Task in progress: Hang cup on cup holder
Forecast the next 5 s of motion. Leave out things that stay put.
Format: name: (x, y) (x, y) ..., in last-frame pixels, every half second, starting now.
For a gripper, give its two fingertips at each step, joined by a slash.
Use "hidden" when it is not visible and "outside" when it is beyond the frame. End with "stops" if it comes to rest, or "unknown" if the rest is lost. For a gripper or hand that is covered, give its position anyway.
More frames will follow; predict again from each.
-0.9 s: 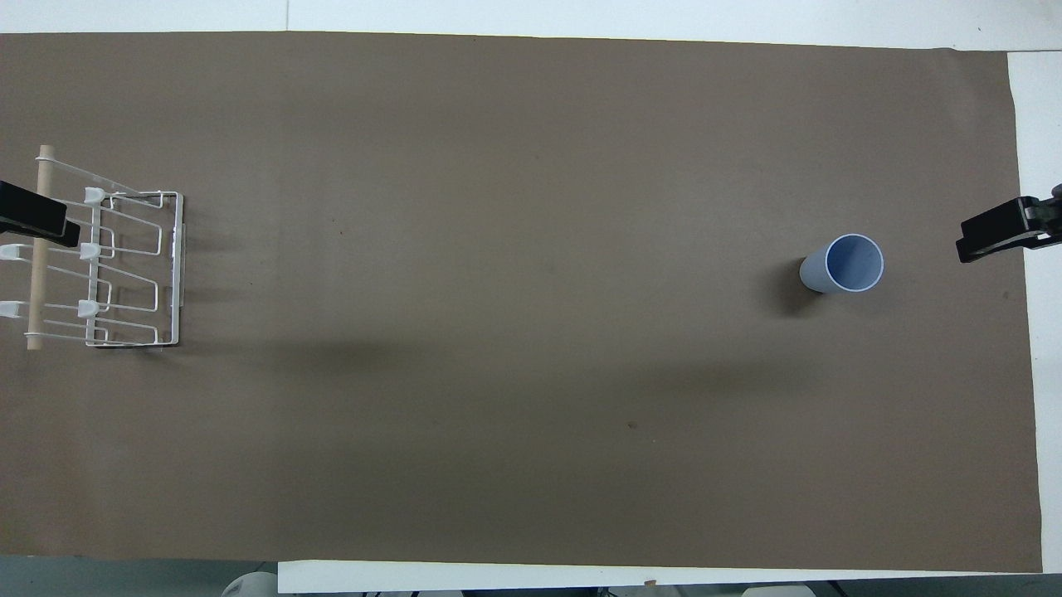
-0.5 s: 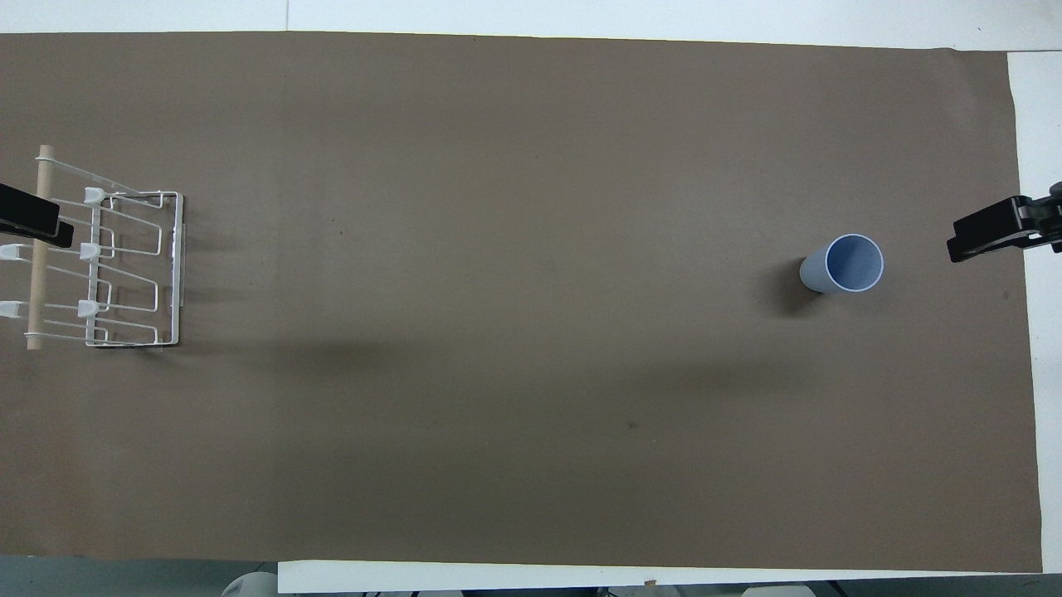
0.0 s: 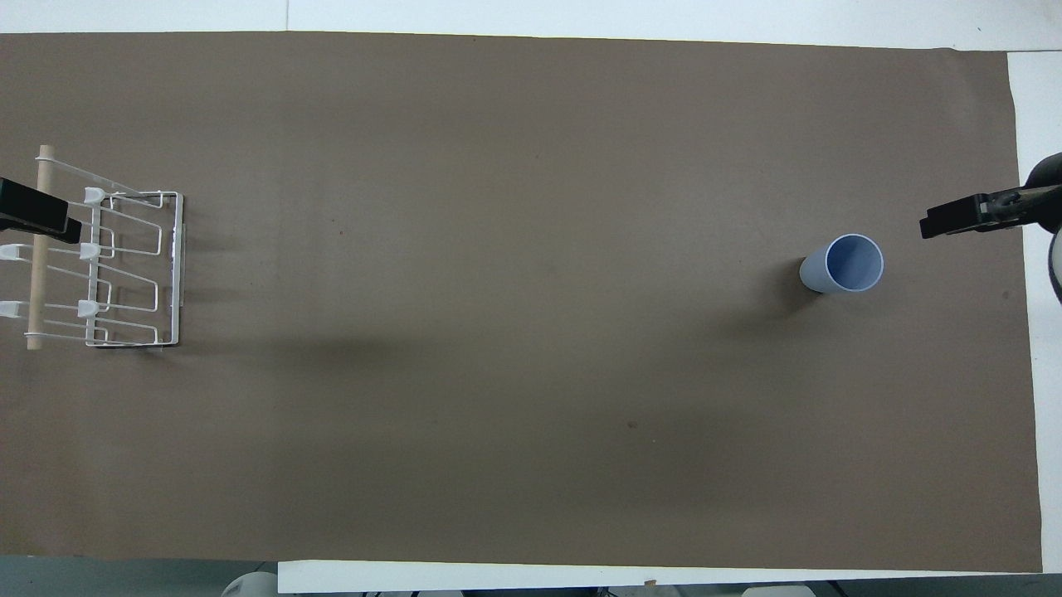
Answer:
blue plastic cup: (843, 264) (843, 264) (843, 264) (836, 265) (798, 252) (644, 229) (532, 263) (447, 278) (422, 283) (425, 282) (417, 278)
robot's left gripper: (67, 232)/outside (68, 229)/outside (57, 224)/outside (56, 226)/outside (74, 204)/outside (151, 179)/(121, 265) (225, 195)/(214, 283) (317, 192)/(319, 281) (373, 235)/(382, 315) (396, 261)/(404, 329) (402, 255)/(410, 319)
robot's right gripper: (997, 221)/(922, 230) (921, 238)/(861, 245) (892, 256)/(841, 263) (857, 264)/(852, 265) (837, 253)/(835, 254) (663, 236)/(661, 235) (554, 278)/(551, 276) (472, 297)/(469, 296) (448, 303)/(445, 301) (450, 303)/(447, 301) (457, 295)/(454, 294)

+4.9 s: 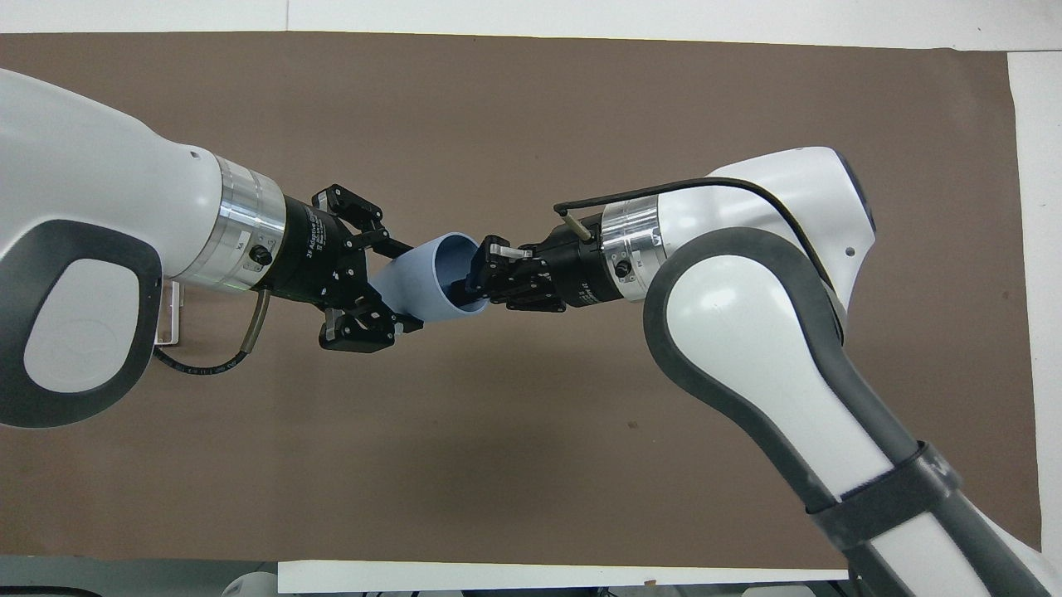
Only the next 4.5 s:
blue plastic cup: (430, 279) (333, 274) (178, 272) (92, 230) (22, 191) (36, 183) hidden hidden (126, 209) (126, 209)
robot's left gripper: (402, 257)/(410, 321) (315, 251)/(323, 312) (137, 240)/(139, 302) (31, 187)/(25, 249) (13, 165)/(8, 226) (31, 159)/(28, 217) (50, 142)/(44, 214) (74, 124)/(57, 193) (45, 175)/outside (46, 248)/outside
robot's right gripper: (456, 297)/(453, 295) (619, 203)/(592, 181) (891, 223)/(807, 219) (1030, 240)/(932, 245) (1032, 257)/(935, 262) outside/(968, 265) (1058, 268)/(960, 271) stops

